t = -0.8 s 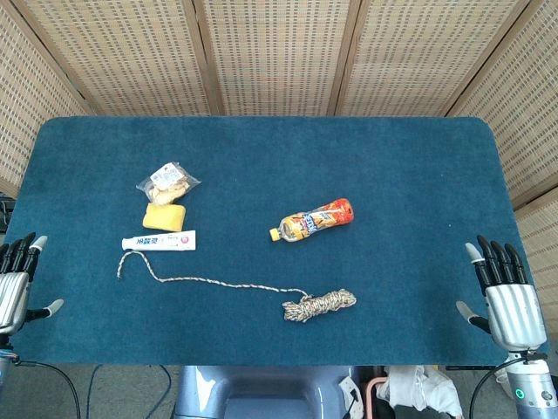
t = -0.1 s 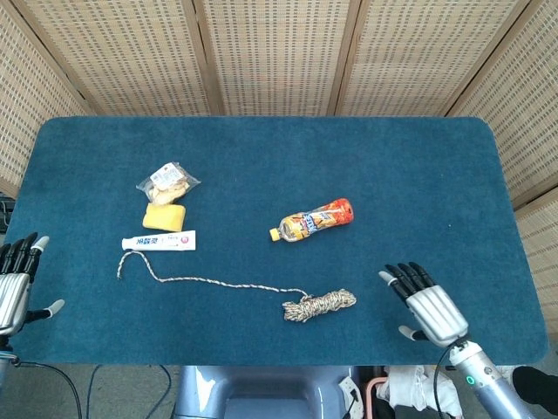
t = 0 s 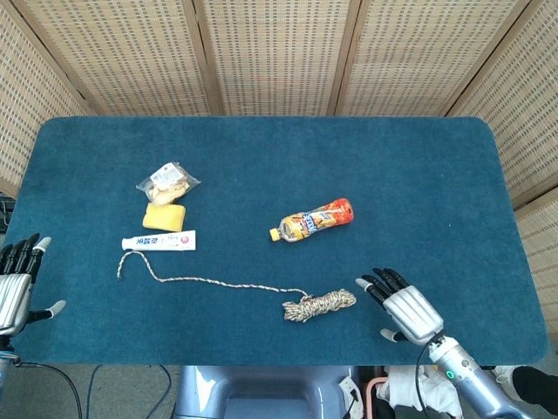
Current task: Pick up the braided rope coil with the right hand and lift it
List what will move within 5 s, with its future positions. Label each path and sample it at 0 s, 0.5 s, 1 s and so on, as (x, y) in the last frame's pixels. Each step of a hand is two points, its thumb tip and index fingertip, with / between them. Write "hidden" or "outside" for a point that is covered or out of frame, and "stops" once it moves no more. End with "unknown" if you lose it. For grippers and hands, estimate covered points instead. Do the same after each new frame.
braided rope coil: (312, 306) (312, 306) (312, 306) (310, 308) (312, 310) (316, 312) (317, 312) (317, 312) (317, 311) (313, 307) (301, 275)
left robot hand: (65, 302)/(50, 237) (66, 303)/(52, 238) (67, 303)/(54, 239) (69, 302)/(58, 239) (107, 288)/(109, 242) (141, 283)/(151, 252) (155, 275)/(163, 258) (159, 272)/(165, 259) (161, 269)/(166, 262) (160, 265)/(164, 259) (160, 250)/(164, 244)
right robot hand: (382, 331)/(357, 280) (361, 324)/(339, 285) (342, 318)/(324, 289) (331, 314)/(318, 294) (334, 313)/(321, 295) (339, 315)/(326, 297) (341, 315)/(327, 298) (341, 315)/(327, 297) (341, 313)/(327, 296) (337, 311)/(324, 293) (320, 284)/(313, 263)

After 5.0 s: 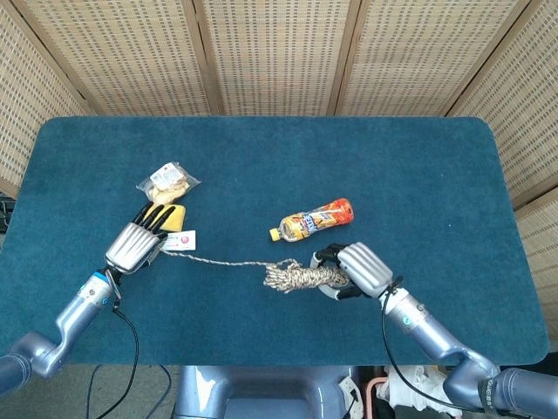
braided rope coil: (301, 278) (302, 233) (284, 222) (263, 222) (250, 230) (244, 249) (242, 259) (245, 241) (261, 214) (273, 196) (275, 197)
left robot hand: (160, 250)/(163, 244) (173, 261)/(177, 256) (189, 258)/(194, 254) (201, 247)/(205, 243) (215, 232)/(219, 227) (232, 203)/(235, 198) (220, 170)/(222, 164) (204, 174)/(206, 168) (191, 199)/(193, 194) (182, 220)/(185, 215) (178, 229)/(182, 190)
right robot hand: (320, 286)/(313, 265) (319, 248)/(319, 226) (300, 236)/(299, 216) (277, 235)/(277, 216) (262, 242)/(261, 224) (260, 258)/(255, 240) (261, 269)/(254, 250) (263, 256)/(260, 233) (277, 232)/(277, 209) (288, 216)/(289, 193) (289, 216)/(291, 194)

